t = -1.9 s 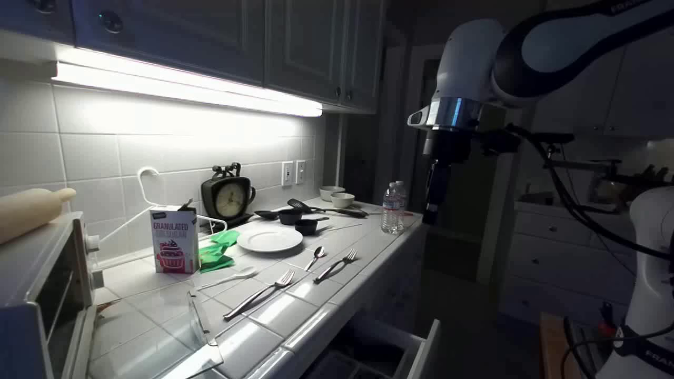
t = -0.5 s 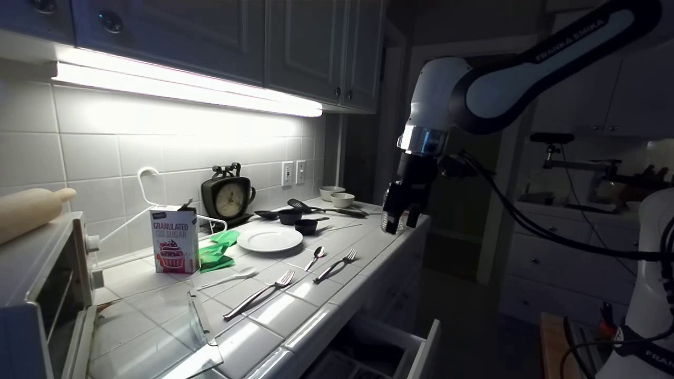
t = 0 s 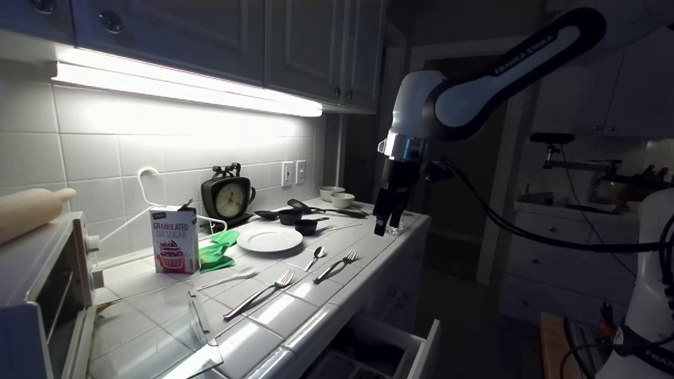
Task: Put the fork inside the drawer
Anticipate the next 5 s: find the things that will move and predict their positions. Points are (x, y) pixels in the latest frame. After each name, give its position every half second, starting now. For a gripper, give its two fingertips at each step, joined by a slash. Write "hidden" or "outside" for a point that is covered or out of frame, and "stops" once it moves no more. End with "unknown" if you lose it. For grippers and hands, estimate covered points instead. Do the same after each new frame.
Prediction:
gripper: (393, 226)/(379, 234) (391, 226)/(377, 234) (382, 227)/(369, 232) (375, 238)/(357, 243) (375, 236)/(354, 241) (380, 241)/(353, 246) (366, 249)/(339, 253) (357, 258)/(329, 258) (354, 257)/(326, 257) (350, 261)/(330, 261) (342, 263)/(336, 263)

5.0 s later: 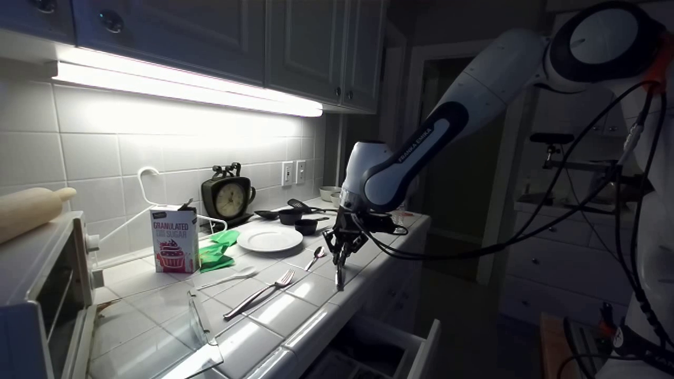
silver metal fork: (340, 271) (350, 269) (356, 277) (362, 287) (368, 296) (371, 300) (370, 300) (366, 310) (361, 322) (357, 339) (353, 356)
gripper: (342, 263)/(336, 263) (348, 265)/(346, 265) (364, 276)/(362, 276) (363, 284)/(360, 285) (359, 292)/(357, 293) (363, 297)/(361, 298) (362, 297)/(361, 299) (356, 301)/(356, 303) (353, 326)/(354, 329) (349, 330)/(351, 332) (341, 348)/(344, 350)

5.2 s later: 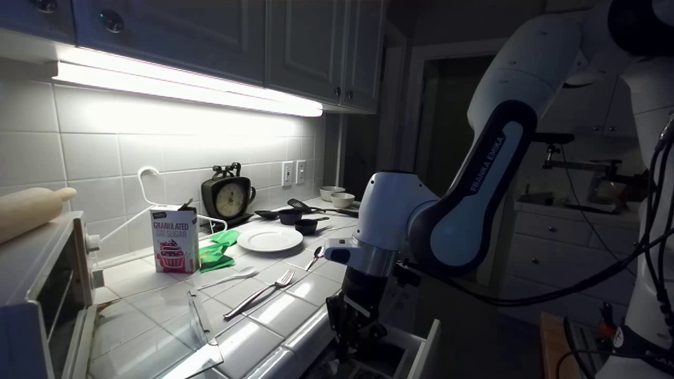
gripper: (341, 357)/(344, 360) (334, 360)/(337, 363) (333, 376)/(336, 378) outside outside outside outside (313, 373)/outside (320, 338)/(345, 377) (335, 308)/(348, 343) (353, 299)/(355, 328)

